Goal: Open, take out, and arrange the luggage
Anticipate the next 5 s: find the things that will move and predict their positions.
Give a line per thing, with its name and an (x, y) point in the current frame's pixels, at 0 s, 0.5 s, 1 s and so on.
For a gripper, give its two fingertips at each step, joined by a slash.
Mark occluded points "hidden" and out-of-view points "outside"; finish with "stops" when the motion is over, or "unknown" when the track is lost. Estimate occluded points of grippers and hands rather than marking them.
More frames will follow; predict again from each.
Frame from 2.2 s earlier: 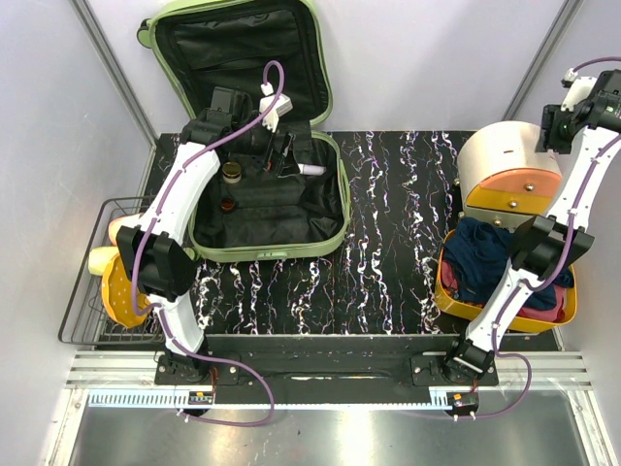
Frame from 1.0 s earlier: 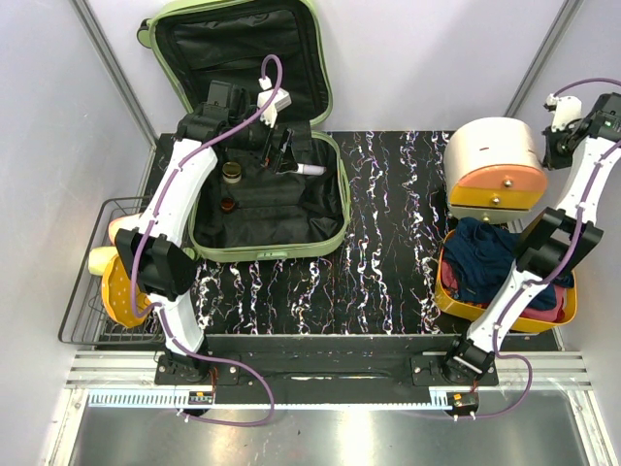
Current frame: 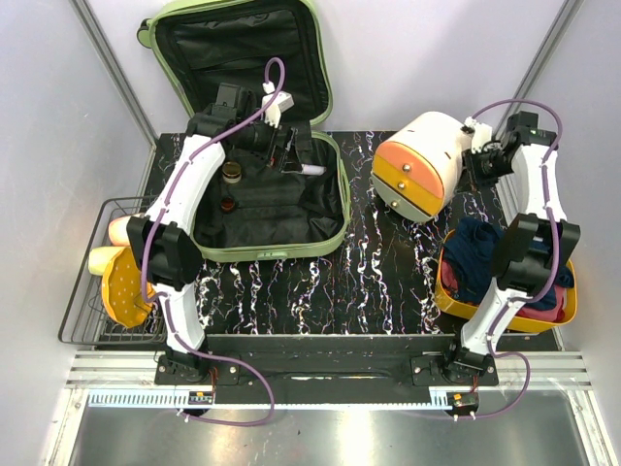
white round organizer with three coloured drawers: (420, 166) (420, 166) (420, 166) (439, 156) (442, 154) (442, 154) (442, 154) (442, 154) (441, 155) stops
left gripper: (302, 172)/(293, 152) (274, 168)/(264, 149) (274, 176)/(263, 157) (273, 174)/(261, 155) (263, 165)/(250, 149) (265, 166)/(251, 149) (264, 167)/(251, 150) (264, 167)/(250, 150) (265, 165)/(250, 149) (264, 163)/(250, 147) (260, 160)/(246, 145)
right gripper: (471, 183)/(478, 186) (443, 175)/(458, 183) (407, 193)/(416, 183) (400, 181)/(408, 171) (400, 187)/(409, 179) (384, 198)/(401, 195) (381, 201)/(394, 207) (381, 198)/(394, 207) (380, 193)/(392, 203) (374, 173)/(387, 188) (364, 153)/(375, 166)

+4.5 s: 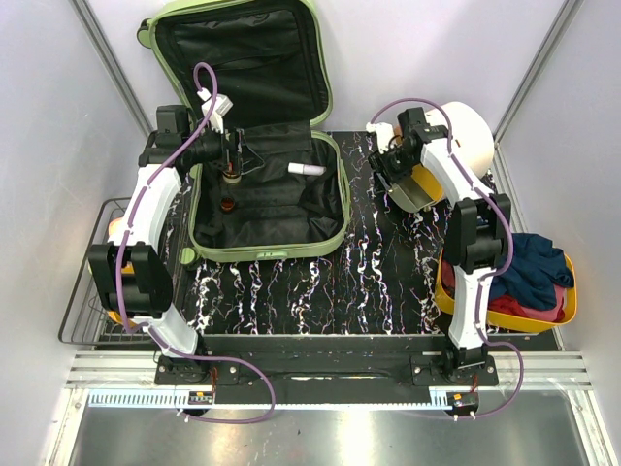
lilac cosmetic bottle with white cap: (307, 169) (307, 169) (307, 169) (307, 169) hidden hidden hidden hidden hidden (403, 183) (403, 183)
left gripper: (264, 163)/(250, 147) (260, 160)/(246, 145) (238, 160)/(225, 147) (235, 160)/(222, 147) (235, 160)/(222, 147) (235, 161)/(222, 148) (235, 160)/(222, 147) stops
right gripper: (374, 172)/(387, 187) (363, 152)/(375, 164) (295, 158)/(309, 168) (294, 169)/(310, 177) (296, 177)/(312, 184) (301, 172)/(315, 183) (293, 148)/(308, 158) (344, 150)/(359, 161) (386, 166)/(398, 176) (381, 170)/(395, 181) (370, 170)/(386, 183)

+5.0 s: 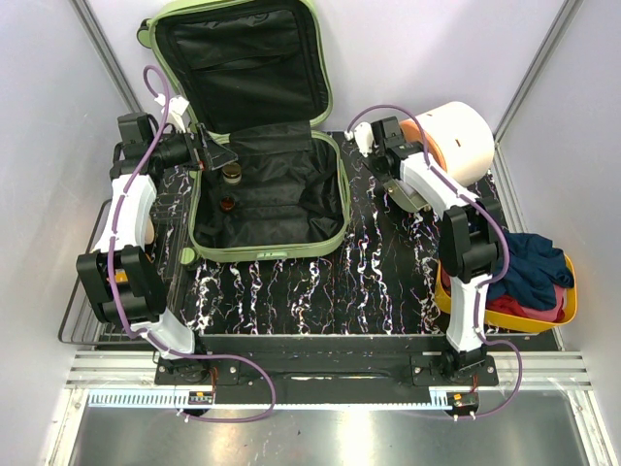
white round organizer with three coloured drawers: (438, 156) (444, 152) (445, 151) (445, 151) (445, 151) (445, 151) (445, 151) (443, 152) (430, 155) (424, 156) (423, 156)
left gripper: (238, 156)/(225, 145) (238, 156)/(225, 145) (238, 155)/(225, 144) (238, 155)/(225, 144) (238, 155)/(225, 144) (238, 154)/(225, 143) (238, 153)/(225, 142) (239, 152)/(226, 141) (239, 153)/(227, 139) (238, 164)/(232, 147) (239, 174)/(240, 155)
right gripper: (370, 170)/(385, 183) (381, 187)/(393, 194) (388, 184)/(400, 192) (380, 176)/(399, 187) (392, 193)/(404, 182) (397, 190)/(408, 178) (401, 186)/(411, 174) (398, 192)/(406, 179) (384, 193)/(392, 180) (364, 177)/(377, 174) (375, 157)/(390, 169)

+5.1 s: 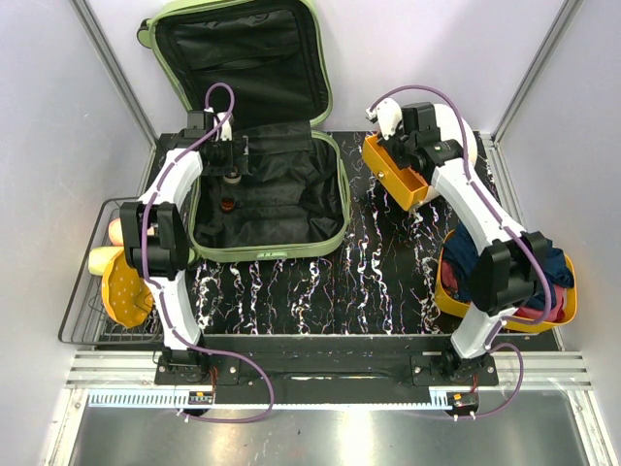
small cream jar with gold lid: (232, 173) (232, 173) (232, 173) (232, 173) (232, 173) (246, 175) (260, 178) (288, 222) (306, 276) (297, 218) (288, 211)
left gripper: (241, 175)/(242, 155) (243, 175)/(244, 155) (237, 172)/(238, 153) (239, 174)/(239, 158) (241, 177)/(241, 162) (251, 180)/(254, 166) (262, 184)/(268, 171) (290, 230)/(298, 215) (310, 285)/(318, 271) (298, 226)/(308, 213) (283, 223)/(300, 209)
right gripper: (386, 154)/(400, 168) (382, 161)/(396, 176) (374, 159)/(390, 180) (370, 157)/(387, 181) (366, 155)/(383, 182) (366, 156)/(383, 183) (367, 156)/(382, 184) (376, 180)/(391, 203) (383, 221)/(400, 237) (382, 215)/(399, 232) (374, 189)/(388, 212)

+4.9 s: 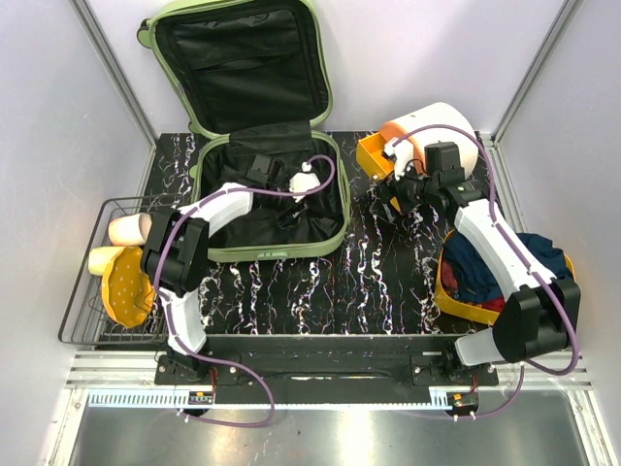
small cream jar with gold lid: (288, 214) (287, 205) (287, 205) (287, 205) (287, 205) (291, 193) (295, 179) hidden hidden hidden (399, 178)
left gripper: (283, 226)/(300, 213) (282, 216)/(301, 200) (244, 190)/(253, 176) (228, 182)/(237, 168) (226, 182)/(237, 170) (226, 183)/(237, 170) (226, 183)/(238, 170) (230, 179)/(243, 166) stops
right gripper: (379, 193)/(393, 215) (358, 179)/(373, 203) (301, 187)/(320, 209) (279, 193)/(299, 213) (275, 197)/(294, 216) (279, 186)/(297, 205) (284, 172)/(302, 191) (373, 151)/(383, 171) (388, 158)/(391, 177) (384, 162)/(389, 179) (375, 160)/(381, 177)

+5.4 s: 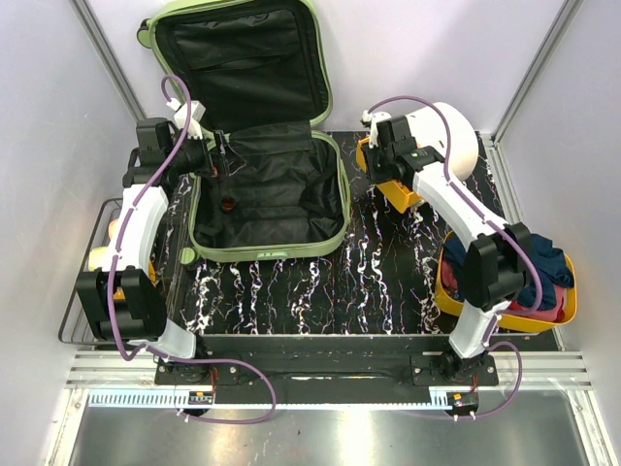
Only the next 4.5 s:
left gripper: (231, 176)/(245, 162) (229, 174)/(243, 160) (231, 177)/(245, 164) (238, 187)/(254, 175) (239, 187)/(256, 175) (239, 187)/(256, 175) (239, 187)/(256, 175) (237, 187)/(255, 174) (232, 191)/(246, 182) (242, 206)/(231, 193)
right gripper: (367, 165)/(374, 183) (374, 175)/(385, 190) (360, 163)/(377, 182) (368, 169)/(386, 173) (383, 172)/(393, 163) (389, 171)/(397, 158) (386, 173)/(393, 159) (370, 188)/(381, 171) (351, 157)/(367, 159) (339, 140)/(358, 161)

